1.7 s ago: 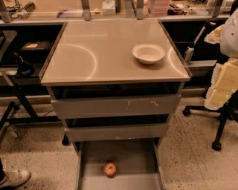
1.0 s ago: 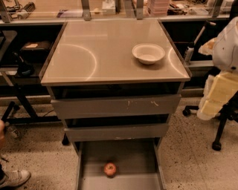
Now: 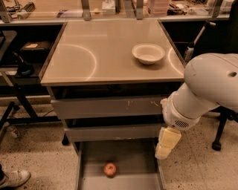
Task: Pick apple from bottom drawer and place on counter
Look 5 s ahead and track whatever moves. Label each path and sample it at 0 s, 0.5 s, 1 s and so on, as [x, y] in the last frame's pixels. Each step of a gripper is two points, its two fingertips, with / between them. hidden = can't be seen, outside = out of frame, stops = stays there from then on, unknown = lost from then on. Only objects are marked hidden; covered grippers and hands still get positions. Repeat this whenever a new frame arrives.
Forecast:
robot gripper with yellow fingers: [160, 157]/[162, 102] [151, 160]/[155, 111] [143, 164]/[148, 121] [137, 166]/[143, 127] [133, 170]/[141, 131] [130, 174]/[139, 138] [128, 176]/[136, 143] [124, 177]/[132, 148] [121, 177]/[127, 150] [119, 177]/[124, 152] [116, 177]/[122, 153]

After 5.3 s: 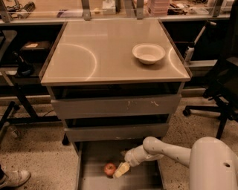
robot gripper with yellow fingers: [115, 177]/[121, 153] [113, 177]/[121, 153] [112, 178]/[120, 154] [110, 179]/[120, 156] [109, 180]/[118, 157] [107, 181]/[116, 158] [105, 181]/[114, 160] [105, 177]/[110, 163] [105, 175]/[110, 163] [106, 174]/[111, 163] [106, 173]/[112, 162]

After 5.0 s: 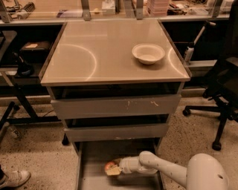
red apple: [110, 168] [112, 165] [113, 163] [111, 160] [107, 155] [105, 152] [104, 149] [102, 143] [102, 141] [101, 136] [101, 127]
robot gripper with yellow fingers: [106, 173]/[112, 162] [107, 171]/[112, 159] [108, 168]/[113, 157] [106, 166]/[111, 154] [102, 161]/[108, 148] [99, 159]/[105, 145] [98, 156]/[104, 141] [96, 151]/[102, 133] [96, 149]/[102, 131] [94, 144]/[101, 126] [94, 136]/[101, 117]

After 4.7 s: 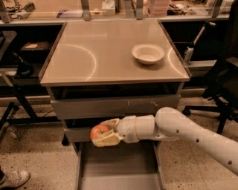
red apple: [100, 134] [102, 124] [103, 113] [104, 102] [107, 87] [109, 72] [109, 63] [106, 57] [101, 55] [96, 53] [91, 55]
robot gripper with yellow fingers: [94, 143]/[100, 124] [95, 133]/[102, 114] [96, 122]/[103, 103] [97, 110]/[105, 91] [100, 94]/[106, 78] [102, 78]/[108, 65] [102, 67]/[108, 55] [99, 61]/[105, 50] [94, 58]/[100, 48] [88, 56]/[95, 46] [84, 58]/[91, 48]

